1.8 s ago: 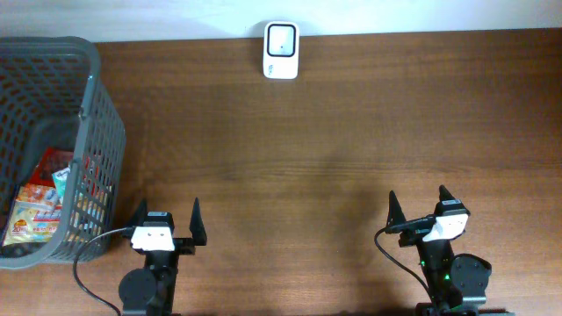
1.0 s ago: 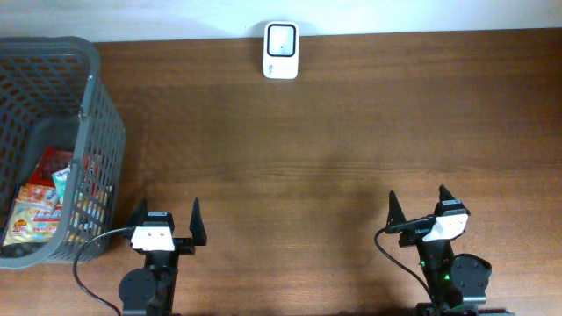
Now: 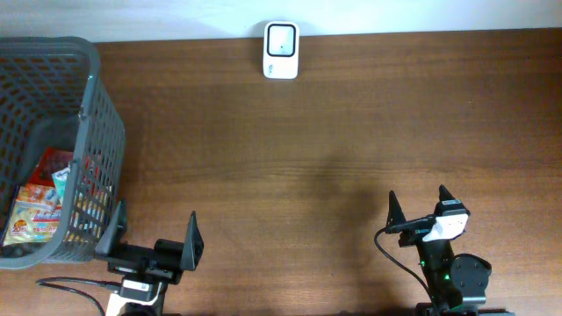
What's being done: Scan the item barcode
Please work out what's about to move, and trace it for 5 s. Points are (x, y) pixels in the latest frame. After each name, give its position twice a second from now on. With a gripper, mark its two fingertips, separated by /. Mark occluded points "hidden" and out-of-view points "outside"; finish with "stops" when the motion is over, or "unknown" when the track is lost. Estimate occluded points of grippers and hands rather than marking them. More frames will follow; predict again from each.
teal tissue pack: (62, 182) hidden (62, 182) (62, 182) (60, 180) (123, 123) (238, 53) (284, 86) (330, 119) (339, 126) (339, 126)
robot's left gripper: (126, 198)/(191, 212) (134, 80)/(196, 100) (1, 57)/(65, 32) (5, 152)/(48, 123) (71, 188)/(88, 178) (16, 76)/(16, 76) (314, 86)/(314, 86) (317, 123)/(355, 126) outside/(26, 60) (34, 184)/(63, 162) (45, 208)/(63, 184)

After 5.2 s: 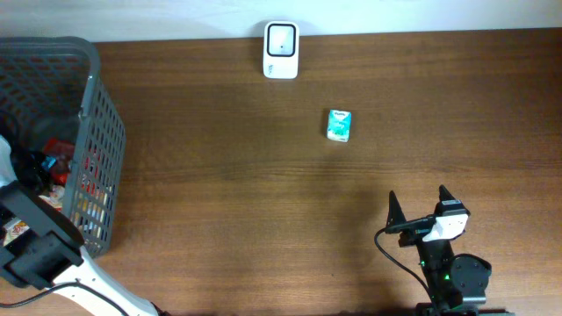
orange tissue pack: (47, 197) (59, 50) (208, 75) (312, 121) stops
red snack bag: (58, 162) (56, 162) (56, 162) (56, 162) (56, 162) (56, 162) (67, 139) (142, 70) (272, 167) (271, 166) (264, 161)
robot's left gripper: (52, 194)/(52, 194) (53, 59)/(53, 59) (286, 101)/(286, 101) (308, 127)/(319, 128) (76, 41)/(133, 25) (45, 184)/(72, 154) (70, 171)/(70, 171) (198, 70)/(199, 70) (240, 130)/(280, 135) (271, 156)/(271, 156) (251, 145)/(251, 145)

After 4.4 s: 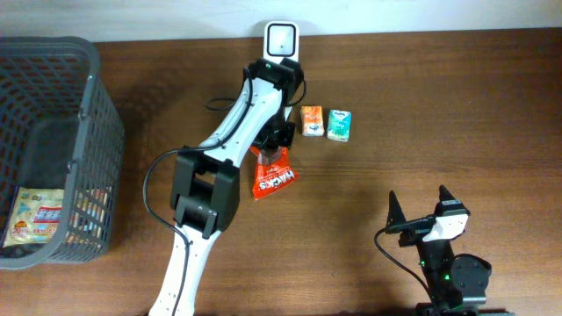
red snack bag: (272, 167) (265, 162) (258, 157) (253, 154) stops
large yellow packet: (51, 216) (51, 216) (51, 216) (51, 216) (51, 216) (12, 95) (308, 158) (313, 161) stops
robot's left gripper: (273, 153)/(273, 153) (252, 133)/(252, 133) (215, 58)/(225, 58) (5, 146)/(44, 111) (56, 228)/(67, 211) outside (309, 146)/(309, 146) (252, 74)/(298, 82) (187, 89)/(234, 88) stops
robot's right gripper: (393, 193)/(438, 187) (393, 193)/(438, 187) (393, 193)/(438, 187) (393, 192)/(438, 187) (393, 193)/(438, 187) (393, 193)/(438, 187) (393, 192)/(438, 187) (393, 193)/(438, 187) (398, 186)/(446, 177) (369, 154)/(407, 122) (321, 113)/(337, 116)

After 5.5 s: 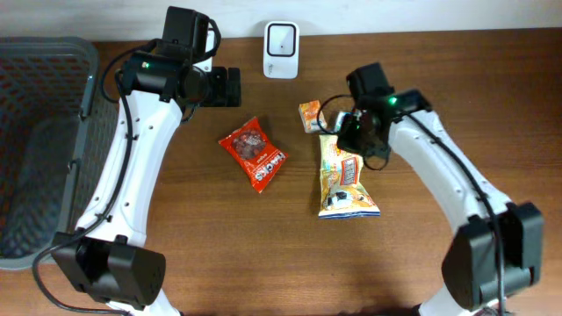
large yellow packet: (345, 176) (352, 185) (358, 194) (363, 212) (343, 188) (344, 189) (346, 193) (425, 171) (436, 170) (388, 151) (366, 151)
robot's right gripper: (353, 148)/(354, 148) (363, 206)/(364, 206) (388, 179)/(391, 179) (352, 178)/(359, 180) (335, 187)/(344, 188) (358, 206)/(378, 207) (341, 198)/(368, 188) (416, 140)/(416, 140) (402, 165)/(441, 171) (365, 156)/(365, 156) (431, 176)/(431, 176)

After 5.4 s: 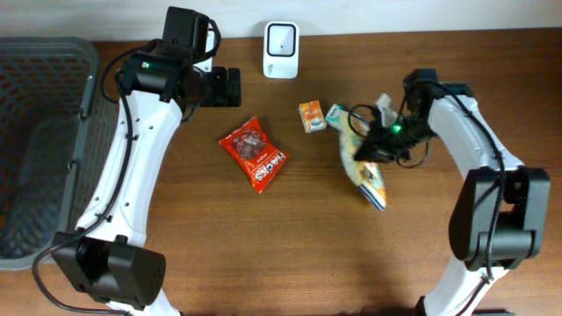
large yellow packet: (362, 161) (374, 174) (393, 190) (389, 181) (382, 171) (384, 171) (425, 167) (444, 168) stops
robot's right gripper: (360, 159)/(360, 159) (385, 176)/(388, 179) (395, 189)/(400, 190) (399, 174)/(405, 175) (388, 189)/(394, 190) (360, 159)/(373, 161) (390, 160)/(397, 161) (337, 114)/(358, 107) (334, 97)/(358, 88) (341, 125)/(375, 117) (352, 152)/(362, 148)

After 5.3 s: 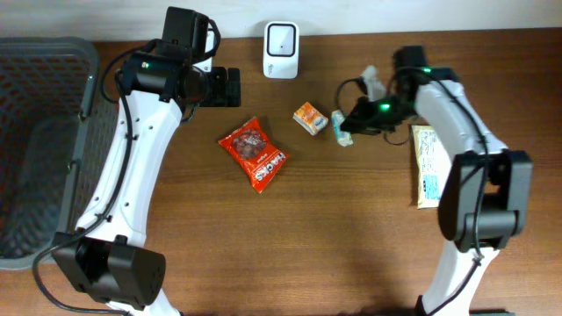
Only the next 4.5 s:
teal tissue pack: (342, 128) (357, 160) (371, 162) (371, 162) (371, 162) (371, 162) (371, 162) (378, 166) stops
orange tissue pack: (310, 118) (310, 118) (310, 118) (310, 118) (310, 118) (323, 128) (324, 142) (327, 141) (320, 132) (314, 131)
robot's right gripper: (342, 129)/(343, 129) (390, 146)/(397, 151) (373, 157)/(383, 158) (362, 153)/(376, 153) (295, 122)/(310, 117) (320, 126)/(320, 126) (336, 145)/(338, 146) (332, 144)/(344, 148) (319, 135)/(319, 136) (318, 129)/(328, 136)

